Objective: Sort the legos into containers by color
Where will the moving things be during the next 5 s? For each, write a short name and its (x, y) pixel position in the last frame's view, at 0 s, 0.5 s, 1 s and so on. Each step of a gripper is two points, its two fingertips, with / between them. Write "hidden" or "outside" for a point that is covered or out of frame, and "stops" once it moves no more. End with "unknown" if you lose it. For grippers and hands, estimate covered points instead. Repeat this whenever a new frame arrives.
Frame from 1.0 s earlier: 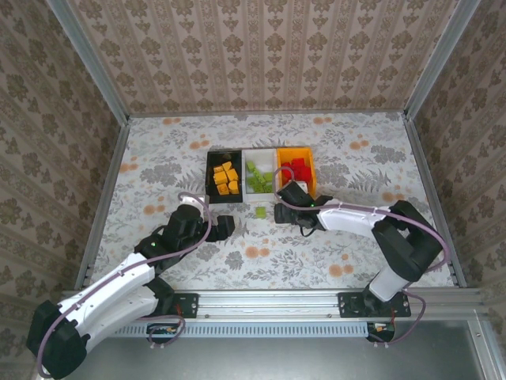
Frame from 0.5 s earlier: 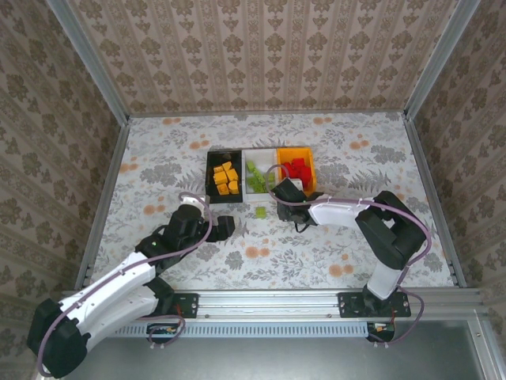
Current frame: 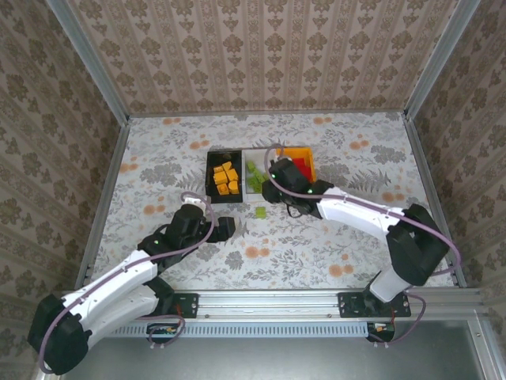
green square lego brick: (260, 212) (260, 212) (260, 212) hidden hidden hidden hidden hidden (269, 167) stops
robot's left gripper: (205, 221)/(230, 221) (211, 219)/(236, 220) (239, 212)/(264, 218) (249, 209)/(269, 216) (258, 213)/(265, 216) (258, 178)/(266, 179) (251, 167)/(277, 170) (200, 167)/(231, 172) (140, 186)/(168, 182) (152, 183)/(179, 182) (157, 180)/(184, 181)
robot's right gripper: (267, 187)/(276, 187) (250, 173)/(271, 171) (279, 180)/(303, 181) (301, 180)/(324, 184) (304, 178)/(328, 182) (305, 186)/(329, 191) (302, 189)/(326, 194) (306, 191)/(335, 198) (318, 186)/(347, 193) (346, 170)/(376, 176) (345, 177)/(373, 180)

